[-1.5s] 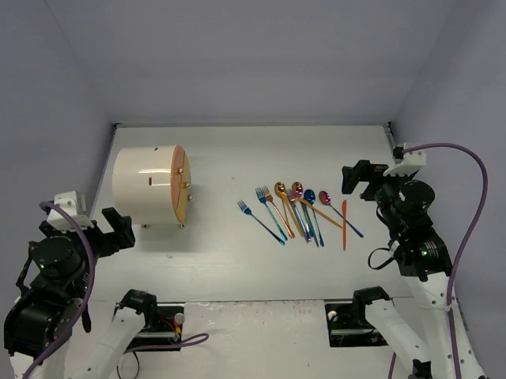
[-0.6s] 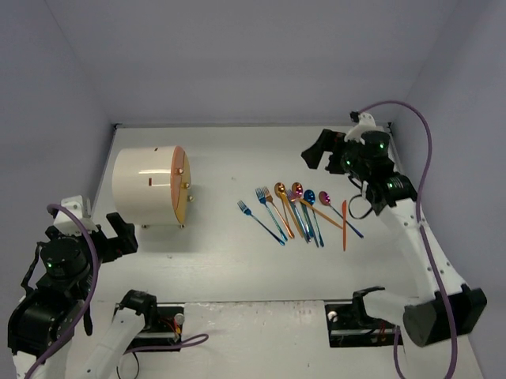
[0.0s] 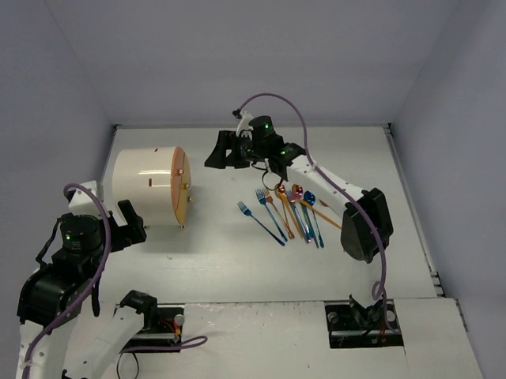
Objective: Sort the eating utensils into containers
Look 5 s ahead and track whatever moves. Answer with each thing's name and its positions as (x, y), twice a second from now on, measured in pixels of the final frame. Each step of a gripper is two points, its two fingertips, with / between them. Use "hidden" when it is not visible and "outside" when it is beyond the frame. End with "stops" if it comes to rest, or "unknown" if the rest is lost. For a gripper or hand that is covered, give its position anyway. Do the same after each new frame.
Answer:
orange drawer with metal knob: (164, 176) (164, 176) (164, 176) (164, 176) (164, 176) (168, 176) (176, 176) (185, 174) stops
robot's left gripper: (105, 225)/(141, 217) (108, 223)/(143, 215) (108, 223)/(143, 215) (108, 223)/(143, 215) (108, 223)/(143, 215) (108, 223)/(144, 215) (108, 223)/(144, 214) (110, 221)/(146, 213) (117, 206)/(152, 198) (139, 171)/(173, 167) (145, 168)/(179, 166)
robot's right gripper: (206, 163)/(222, 162) (187, 171)/(196, 169) (178, 172)/(184, 170) (179, 173)/(182, 172) (179, 174)/(185, 171) (180, 174)/(183, 172) (192, 173)/(194, 171) (212, 169)/(214, 169) (218, 169)/(228, 166) (216, 155)/(238, 149) (220, 160)/(244, 155)

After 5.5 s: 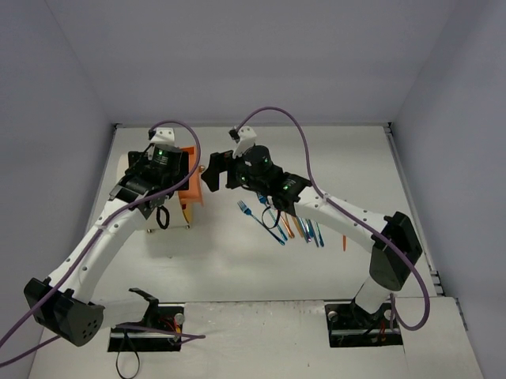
red-orange plastic knife: (344, 225) (344, 225) (344, 225) (344, 225) (344, 225) (344, 225) (344, 225) (344, 225) (344, 225) (343, 223) (311, 183)
robot's left gripper: (142, 177)/(175, 176) (140, 179)/(173, 178) (139, 181)/(172, 180) (137, 181)/(171, 180) (135, 168)/(170, 166) (132, 170)/(168, 169) (123, 200)/(159, 201) (128, 203)/(164, 205) (131, 203)/(166, 205) stops
robot's right gripper: (203, 175)/(229, 166) (193, 190)/(220, 180) (200, 188)/(228, 180) (205, 182)/(234, 177) (238, 170)/(267, 166) (306, 192)/(328, 195) (316, 209)/(332, 211) (331, 210)/(342, 212) (343, 220)/(351, 223) (346, 220)/(348, 221) (301, 162)/(304, 162)

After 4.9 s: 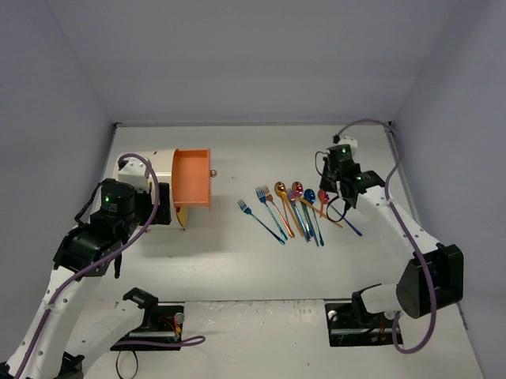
red-orange plastic knife: (324, 189) (222, 139) (193, 156) (197, 177) stops
yellow-orange plastic knife: (320, 213) (320, 213) hidden hidden hidden (320, 213) (320, 213) (319, 212) (314, 210) (278, 151) (197, 152)
robot's left gripper: (134, 200)/(168, 203) (128, 200)/(163, 199) (120, 208)/(156, 206) stops
robot's right gripper: (324, 184)/(327, 184) (217, 131)/(219, 130) (188, 153)/(190, 152) (187, 166)/(190, 165) (196, 168)/(210, 160) (281, 184)/(294, 181) (322, 204)/(334, 204) (319, 213)/(328, 213) (313, 213)/(316, 213) (288, 168)/(292, 168) (193, 150)/(196, 149)

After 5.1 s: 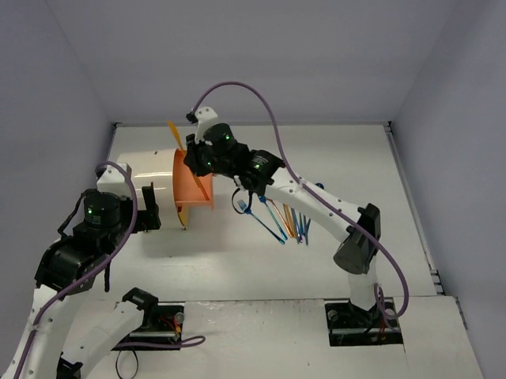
yellow-orange plastic knife: (186, 154) (187, 170) (195, 178) stops
dark blue plastic knife: (304, 220) (304, 220) (304, 220) (304, 220) (304, 220) (303, 220) (304, 217) (260, 156) (210, 147) (200, 174) (199, 178)
robot's right gripper: (185, 162)/(188, 160) (189, 177)/(192, 175) (190, 176)/(201, 170) (265, 169)/(278, 166) (305, 212)/(311, 212) (302, 216)/(306, 217) (304, 214)/(306, 215) (259, 150)/(262, 150) (191, 152)/(194, 150) (186, 161)/(192, 159) (222, 168)/(232, 164)

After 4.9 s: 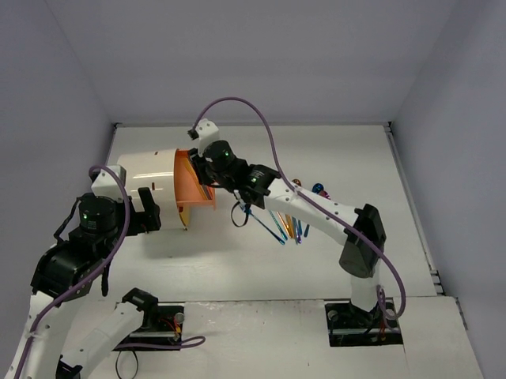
yellow-orange plastic knife: (289, 215) (289, 215) (288, 214) (287, 214) (274, 175) (213, 131) (207, 151) (201, 171) (199, 176) stops
robot's left gripper: (123, 210)/(158, 207) (127, 209)/(162, 206) (130, 208)/(165, 206) (130, 208)/(164, 206) (129, 208)/(164, 206) (130, 208)/(165, 205) (127, 208)/(162, 206) (130, 207)/(165, 204) stops
robot's right gripper: (195, 167)/(204, 162) (282, 183)/(289, 182) (288, 215)/(291, 214) (285, 212)/(289, 212) (284, 192)/(286, 191) (210, 132)/(213, 131) (186, 168)/(191, 164) (218, 160)/(230, 153) (295, 201)/(301, 200) (296, 219)/(300, 219) (294, 219)/(298, 219)

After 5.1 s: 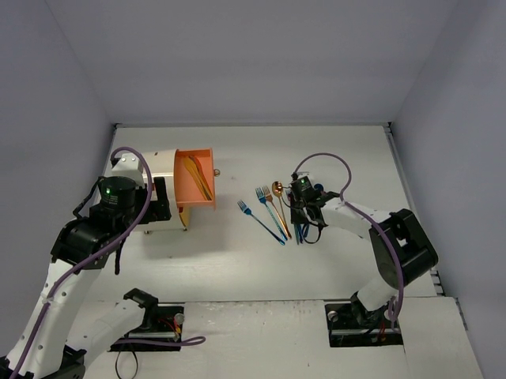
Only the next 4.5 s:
teal plastic knife: (295, 222) (293, 220) (292, 218) (263, 180) (226, 143) (195, 160) (202, 164) stops
robot's left gripper: (132, 204)/(167, 201) (132, 204)/(167, 202) (132, 204)/(167, 202) (132, 204)/(167, 201) (131, 204)/(166, 202) (128, 202)/(164, 199) (126, 183)/(162, 179) (135, 151)/(169, 146) (172, 105)/(204, 111) (181, 121)/(207, 133)
robot's right gripper: (293, 220)/(297, 219) (292, 221)/(296, 221) (291, 214)/(293, 214) (280, 193)/(282, 193) (214, 138)/(216, 137) (190, 160)/(193, 158) (197, 159)/(211, 152) (240, 145)/(258, 140) (263, 164)/(280, 161) (272, 174)/(290, 171)

